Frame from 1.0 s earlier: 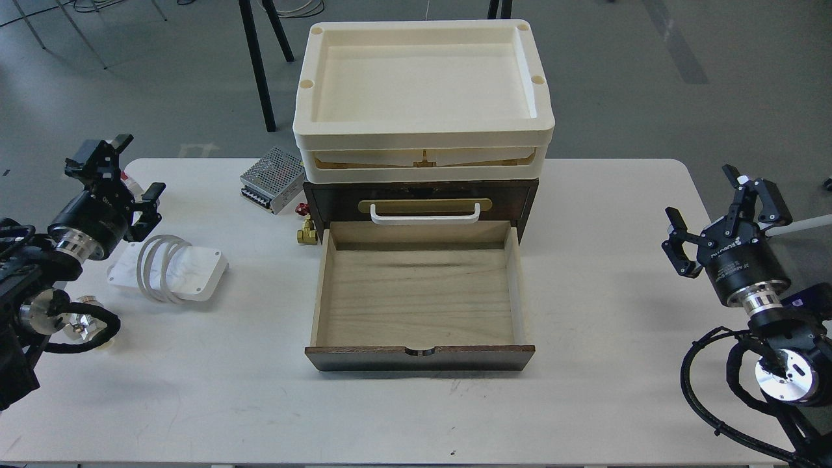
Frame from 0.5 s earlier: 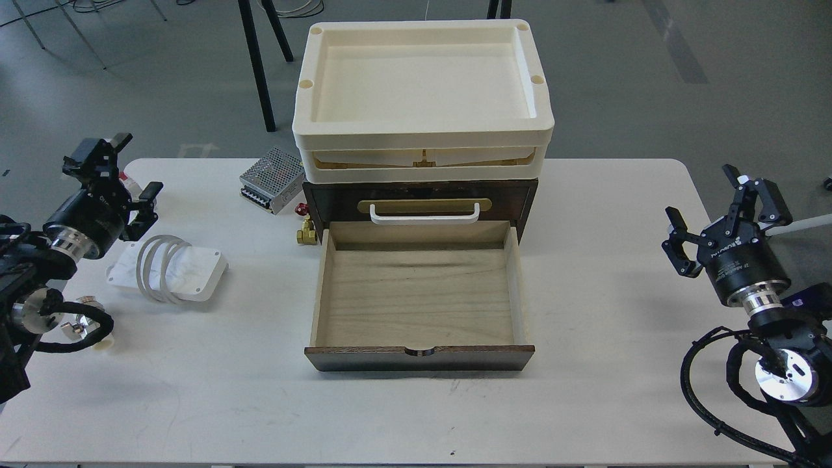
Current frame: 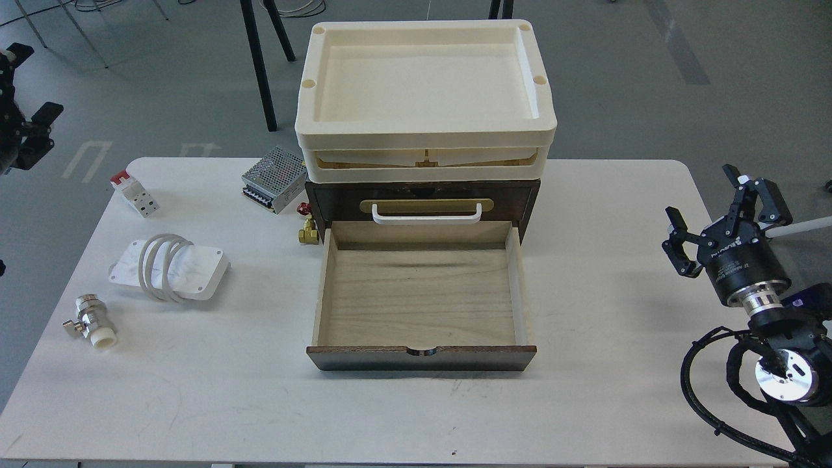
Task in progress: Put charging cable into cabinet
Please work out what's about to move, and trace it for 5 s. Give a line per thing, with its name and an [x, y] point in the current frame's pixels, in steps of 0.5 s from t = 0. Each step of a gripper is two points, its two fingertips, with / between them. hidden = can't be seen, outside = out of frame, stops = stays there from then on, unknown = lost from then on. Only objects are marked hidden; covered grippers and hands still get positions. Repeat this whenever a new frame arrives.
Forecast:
white power strip with coiled cable: [168, 269] [168, 269] [168, 269] [168, 269] [168, 269] [170, 269] [165, 258] [96, 194] hidden hidden [385, 4]
robot's left gripper: [32, 57]/[61, 110] outside/[54, 25] [158, 182]/[112, 175] [158, 262]/[114, 254] [182, 263]/[143, 258] [170, 269]/[167, 268] [162, 255]/[161, 255] [64, 166]/[62, 167] outside outside outside

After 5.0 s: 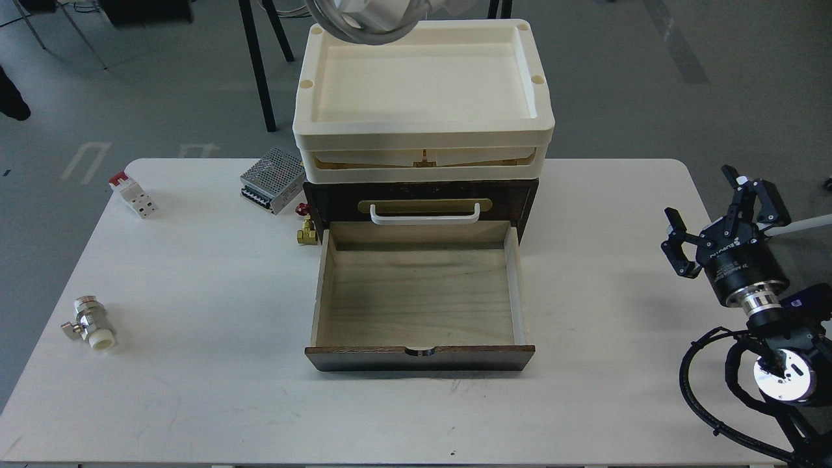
white power strip with coiled cable: [383, 0] [422, 133] [422, 228] [414, 274] [408, 275] [389, 288] [384, 290] [379, 293] stops
robot's left gripper: outside [413, 130]/[411, 128] [405, 231]/[403, 229] [401, 264]/[399, 263] [398, 267]/[394, 266] [403, 273]/[381, 265] [396, 253]/[369, 249] [296, 176]/[275, 197] [177, 151]/[193, 199] [180, 145]/[212, 188] [162, 149]/[197, 191]

